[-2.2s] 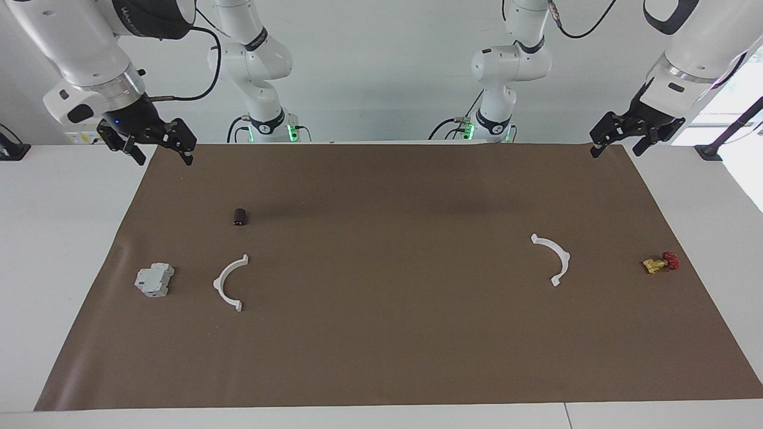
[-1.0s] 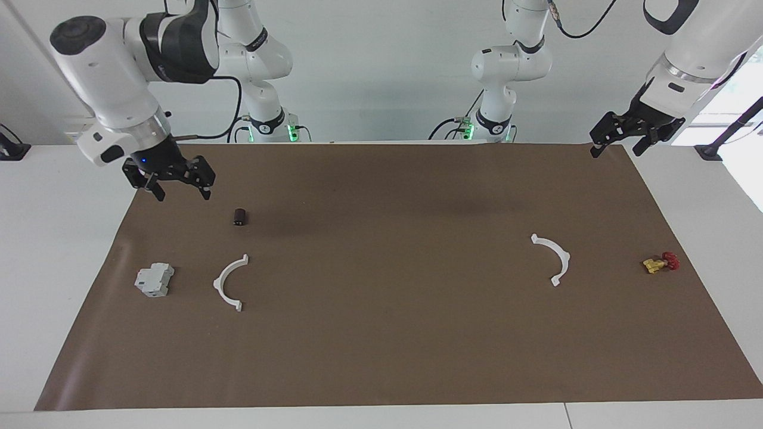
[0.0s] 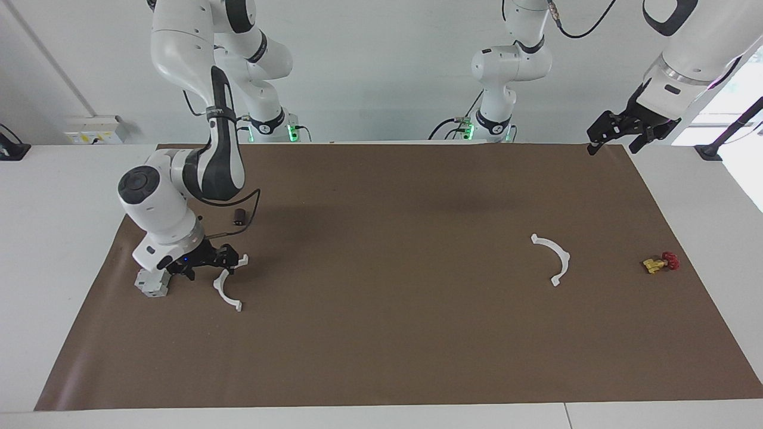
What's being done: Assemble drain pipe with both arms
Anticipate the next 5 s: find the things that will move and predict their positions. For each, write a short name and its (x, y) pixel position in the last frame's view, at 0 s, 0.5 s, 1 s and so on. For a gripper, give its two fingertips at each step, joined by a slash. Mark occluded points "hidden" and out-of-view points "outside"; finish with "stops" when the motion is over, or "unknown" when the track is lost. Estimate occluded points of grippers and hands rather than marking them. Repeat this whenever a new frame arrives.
white half-ring pipe clamp: (228, 282) (228, 282) (231, 281) (253, 275) (311, 269) (348, 265) (363, 259) stops
white half-ring pipe clamp: (554, 257) (554, 257) (554, 257) (554, 257) (554, 257) (554, 258) (557, 254) (529, 251) (487, 254) (441, 261) (413, 265)
robot's left gripper: (592, 164)/(631, 162) (573, 209)/(608, 207) (558, 245)/(590, 242) (556, 256)/(584, 252) (555, 257)/(576, 255) (561, 261)/(568, 260) (567, 257)/(574, 257) (546, 252)/(554, 252) (496, 255)/(504, 255) (444, 265)/(452, 264) (419, 268)/(426, 268)
robot's right gripper: (197, 284)/(230, 279) (205, 286)/(227, 282) (214, 286)/(222, 285) (241, 279)/(249, 278) (318, 267)/(325, 267) (334, 268)/(341, 267) (351, 261)/(358, 260) (354, 259)/(361, 259) (344, 259)/(365, 257) (251, 231)/(289, 234) (179, 177)/(221, 177)

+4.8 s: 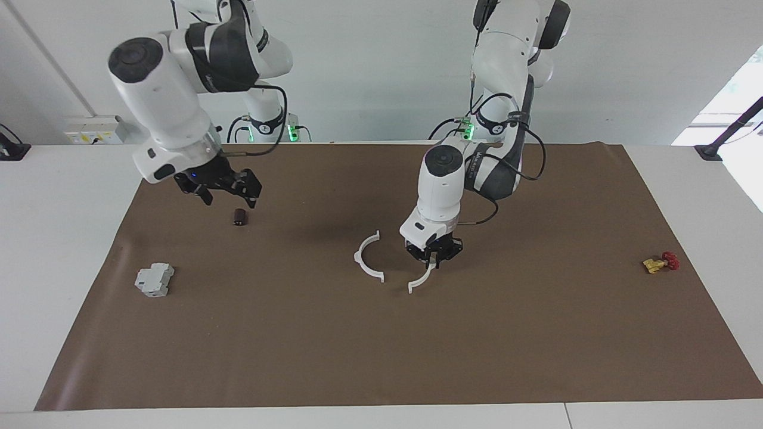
white half-ring pipe clamp: (421, 265) (406, 264) (399, 259) stops
robot's left gripper: (426, 267)/(434, 267) (411, 266)/(419, 266) (406, 260)/(413, 261) (404, 260)/(411, 260) (402, 261)/(409, 260) (401, 259)/(408, 259) (392, 259)/(413, 259) (394, 256)/(427, 255) (471, 247)/(504, 241) (544, 210)/(580, 206) (589, 174)/(628, 171)
robot's right gripper: (205, 197)/(245, 199) (170, 169)/(213, 169) (160, 157)/(203, 157) (160, 158)/(202, 158) (155, 159)/(197, 159) stops

